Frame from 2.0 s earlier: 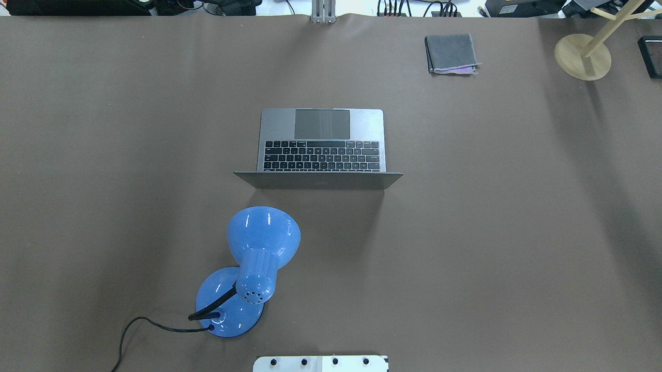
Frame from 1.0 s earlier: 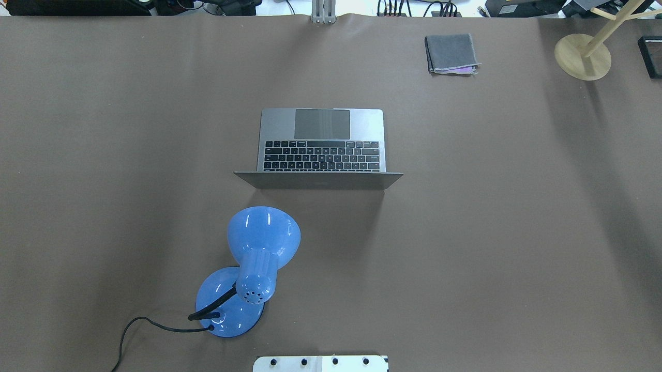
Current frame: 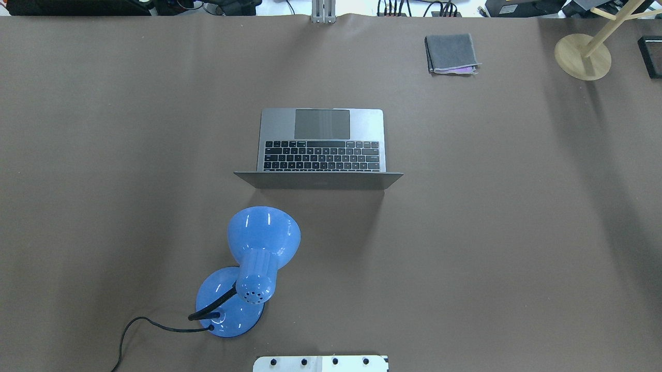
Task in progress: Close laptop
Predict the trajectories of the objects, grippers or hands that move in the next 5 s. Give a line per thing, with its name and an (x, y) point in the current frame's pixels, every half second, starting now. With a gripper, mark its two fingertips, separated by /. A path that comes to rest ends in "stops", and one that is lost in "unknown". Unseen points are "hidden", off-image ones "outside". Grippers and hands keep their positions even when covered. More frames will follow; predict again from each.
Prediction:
robot's left gripper: outside outside outside (70, 146)/(114, 137) (163, 184)/(185, 179) (213, 190)/(213, 190) (230, 190)/(230, 190) (238, 191)/(238, 191) (245, 182)/(245, 182) (246, 166)/(246, 166) (247, 137)/(247, 137)
robot's right gripper: outside outside (572, 125)/(613, 130) (462, 163)/(503, 173) (424, 201)/(433, 203) (407, 199)/(407, 199) (401, 192)/(401, 192) (398, 183)/(398, 183) (397, 163)/(397, 163) (391, 141)/(391, 141) (381, 123)/(381, 123)

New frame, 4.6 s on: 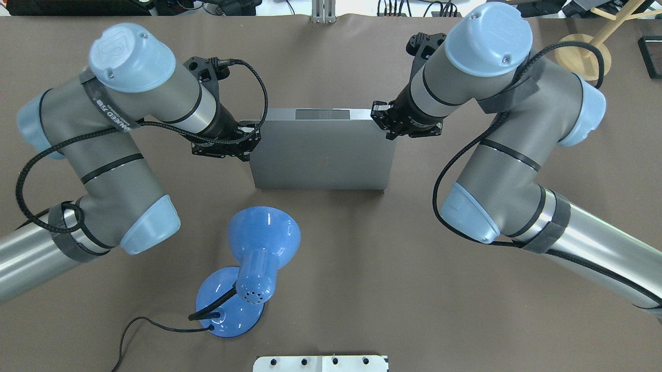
robot's left gripper: (246, 158)/(246, 158) (249, 129)/(249, 129) (254, 109)/(254, 109) (259, 101)/(259, 101) (259, 103)/(259, 103) (263, 96)/(263, 96) (184, 96)/(201, 93) (41, 104)/(84, 109) outside outside outside
robot's right gripper: (390, 136)/(390, 136) (380, 119)/(380, 119) (371, 108)/(371, 108) (367, 103)/(367, 103) (368, 106)/(368, 106) (381, 90)/(381, 91) (469, 71)/(479, 76) (553, 84)/(585, 93) (638, 119)/outside outside outside

